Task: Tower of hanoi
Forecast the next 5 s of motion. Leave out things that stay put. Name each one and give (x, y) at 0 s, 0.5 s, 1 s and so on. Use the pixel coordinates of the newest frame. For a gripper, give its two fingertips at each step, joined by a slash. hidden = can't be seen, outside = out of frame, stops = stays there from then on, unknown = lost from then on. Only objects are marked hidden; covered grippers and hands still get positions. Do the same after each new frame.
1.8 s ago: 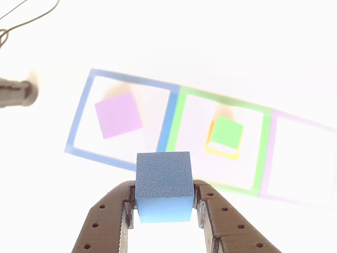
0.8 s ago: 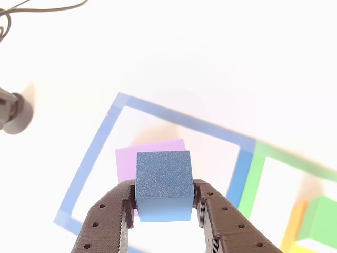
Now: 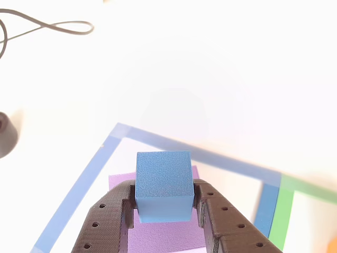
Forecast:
small blue cube: (164, 187) (164, 187) (147, 197) (142, 217) (97, 153) (56, 143) (16, 133) hidden hidden hidden hidden
green cube: hidden hidden hidden (317, 239) (237, 181) (190, 152) (142, 122) (119, 143) (116, 161) (126, 177) (137, 193)
orange cube: (335, 248) hidden (335, 247) hidden (233, 188) (189, 160) (145, 132) (126, 160) (124, 182) (135, 201) (145, 219)
robot gripper: (132, 181)/(196, 180) (132, 181)/(196, 180) (83, 183)/(194, 180) (78, 185)/(194, 180) (149, 183)/(194, 181) (114, 183)/(194, 181) (78, 183)/(194, 181) (46, 188)/(194, 180) (39, 189)/(194, 180) (50, 187)/(194, 180) (61, 184)/(194, 180)

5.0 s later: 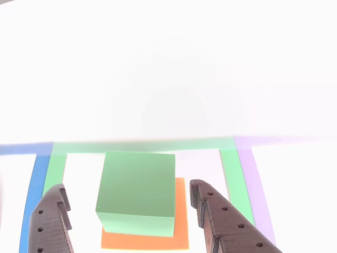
small blue cube: hidden hidden hidden (32, 183) (39, 141) hidden hidden hidden hidden hidden hidden
green cube: (137, 193) (153, 190) (153, 190) (153, 190) (153, 190) (153, 190) (153, 190) (153, 190) (153, 190) (153, 190) (138, 188)
orange cube: (145, 219) (157, 218) (160, 225) (160, 189) (148, 138) (84, 140) hidden hidden hidden hidden hidden
robot gripper: (61, 184)/(194, 180) (112, 181)/(195, 180) (112, 181)/(195, 181) (112, 181)/(195, 181) (112, 181)/(195, 181) (112, 181)/(195, 181) (112, 181)/(195, 181) (112, 181)/(195, 181) (112, 181)/(195, 180) (112, 181)/(195, 180) (53, 186)/(194, 180)

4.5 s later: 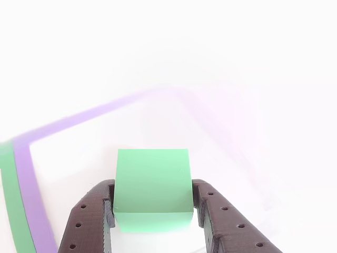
small blue cube: hidden hidden hidden hidden (69, 82) (123, 89) (127, 142) (112, 174) (114, 202) (142, 207) (159, 202)
green cube: (153, 190) (138, 188) (130, 202) (202, 130) (272, 104) (311, 130) hidden hidden hidden hidden hidden
orange cube: hidden hidden (1, 242) (89, 144) (174, 89) (242, 128) (278, 196) (293, 230) (315, 246) hidden hidden
robot gripper: (112, 181)/(195, 180) (53, 186)/(194, 180) (84, 182)/(194, 180) (134, 183)/(194, 181) (162, 184)/(194, 181) (116, 184)/(194, 181) (35, 191)/(194, 180) (14, 195)/(194, 180) (12, 196)/(194, 180) (12, 196)/(193, 180) (35, 190)/(193, 180)

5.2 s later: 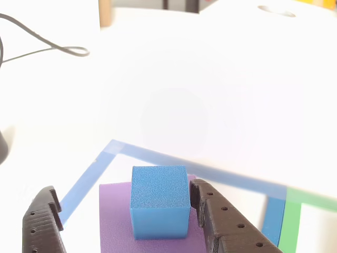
green cube: hidden hidden hidden hidden (324, 252) (269, 193) (198, 163) (159, 178) (129, 203) (131, 229) (136, 233)
orange cube: hidden hidden hidden hidden hidden (165, 172) (106, 179) (55, 209) (9, 244) hidden hidden
robot gripper: (51, 187)/(193, 180) (130, 181)/(194, 180) (133, 181)/(196, 180) stops

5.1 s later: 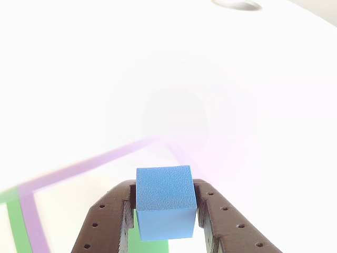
small blue cube: (166, 203) (166, 203) (159, 201) (160, 214) (160, 185) (207, 147) (265, 107) (283, 114) (304, 154) (310, 162) (320, 155)
green cube: (137, 232) (157, 231) (158, 229) (160, 240) (160, 196) (204, 153) (260, 111) (275, 120) (292, 168) (296, 183) (307, 181)
orange cube: hidden hidden hidden hidden (44, 222) (97, 169) (164, 102) (151, 113) (129, 171) (103, 194) (94, 194)
robot gripper: (133, 181)/(196, 180) (133, 181)/(196, 180) (116, 180)/(194, 180) (70, 184)/(194, 181) (35, 191)/(194, 181) (87, 189)/(194, 181) (161, 183)/(194, 181) (64, 184)/(194, 181) (27, 192)/(194, 180) (11, 196)/(194, 180) (11, 196)/(194, 180)

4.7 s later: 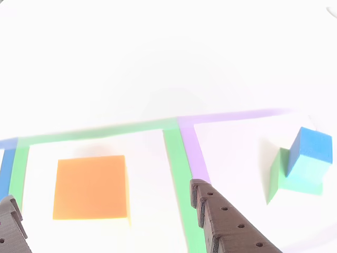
small blue cube: (309, 156) (327, 154) (336, 153) hidden hidden hidden (309, 211) hidden hidden hidden hidden
green cube: (294, 180) (315, 182) (330, 183) (336, 184) hidden hidden (295, 217) (309, 209) (325, 199) (335, 193) hidden
orange cube: (92, 193) (95, 195) (111, 192) (137, 185) (141, 185) stops
robot gripper: (11, 196)/(194, 180) (11, 196)/(194, 180) (20, 193)/(194, 180) (41, 188)/(194, 180) (72, 184)/(195, 180) (91, 181)/(196, 180) stops

